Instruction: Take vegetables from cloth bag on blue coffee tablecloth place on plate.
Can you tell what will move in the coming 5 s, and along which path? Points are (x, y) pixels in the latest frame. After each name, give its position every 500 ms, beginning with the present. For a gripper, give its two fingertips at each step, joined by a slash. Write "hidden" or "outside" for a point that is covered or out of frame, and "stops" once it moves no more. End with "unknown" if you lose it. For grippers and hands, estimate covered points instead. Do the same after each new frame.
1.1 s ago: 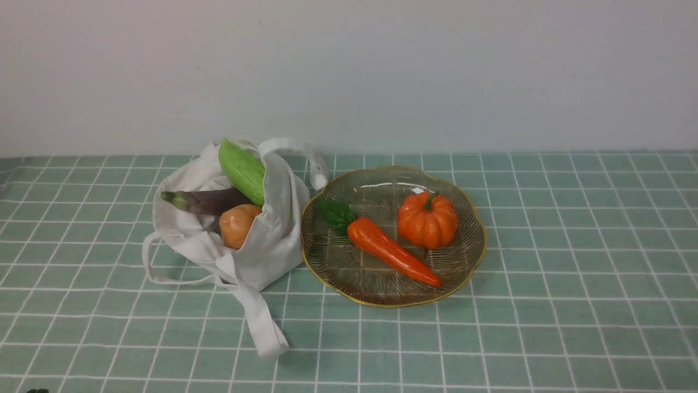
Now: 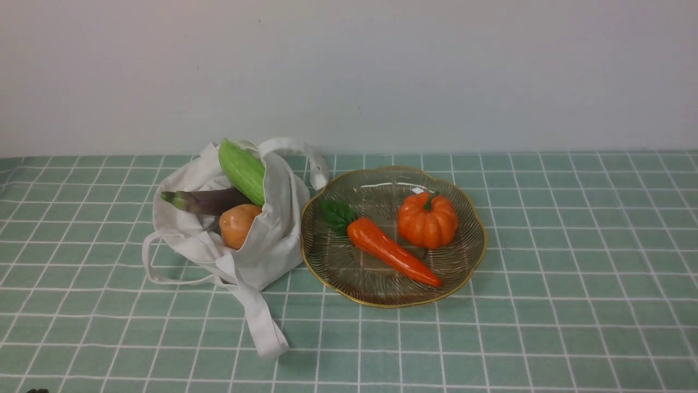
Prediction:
green cucumber: (244, 174) (244, 174) (244, 174) (244, 174) (244, 174) (244, 174) (244, 174) (241, 176) (274, 186) (340, 201) (386, 217)
robot's left gripper: outside outside outside (97, 376)/(97, 376) (114, 287)/(116, 287) (163, 190)/(201, 184) (207, 151)/(240, 141) (226, 160)/(247, 150) (148, 118)/(176, 115) (272, 146)/(301, 142) (375, 180)/(407, 178)

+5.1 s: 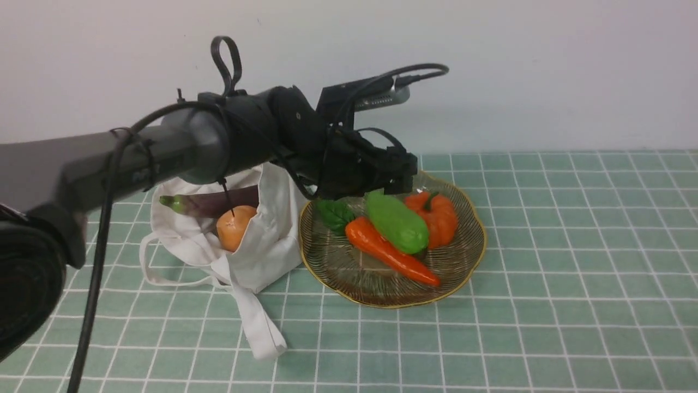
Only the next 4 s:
robot's left gripper: (371, 187)/(410, 184) (338, 134)/(355, 135) (216, 261)/(216, 261) (172, 336)/(172, 336) (162, 382)/(162, 382) (47, 379)/(47, 379) outside outside outside

